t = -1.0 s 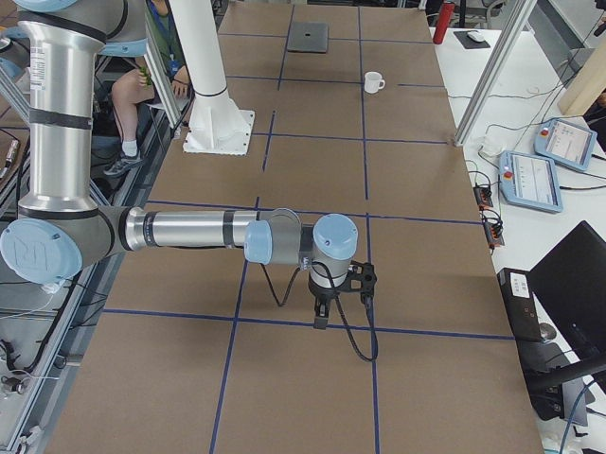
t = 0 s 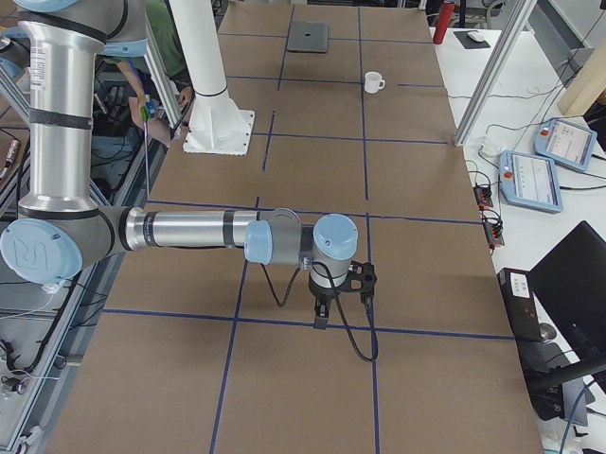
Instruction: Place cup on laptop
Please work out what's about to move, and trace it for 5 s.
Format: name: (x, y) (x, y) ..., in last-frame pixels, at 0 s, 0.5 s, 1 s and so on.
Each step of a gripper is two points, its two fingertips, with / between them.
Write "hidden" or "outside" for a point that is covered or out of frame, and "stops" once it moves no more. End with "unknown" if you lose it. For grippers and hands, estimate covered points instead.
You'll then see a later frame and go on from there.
white cup: (374, 82) (374, 82) (374, 82) (374, 82) (374, 82) (374, 82) (374, 82) (376, 79) (368, 69) (346, 49) (323, 29)
right gripper: outside outside outside (389, 61)/(390, 57) (385, 73)/(386, 69) (383, 81)/(383, 78) (381, 88)/(381, 85) (384, 84)/(384, 81) (376, 73)/(376, 72) (354, 53)/(354, 51) (331, 33)/(331, 31)

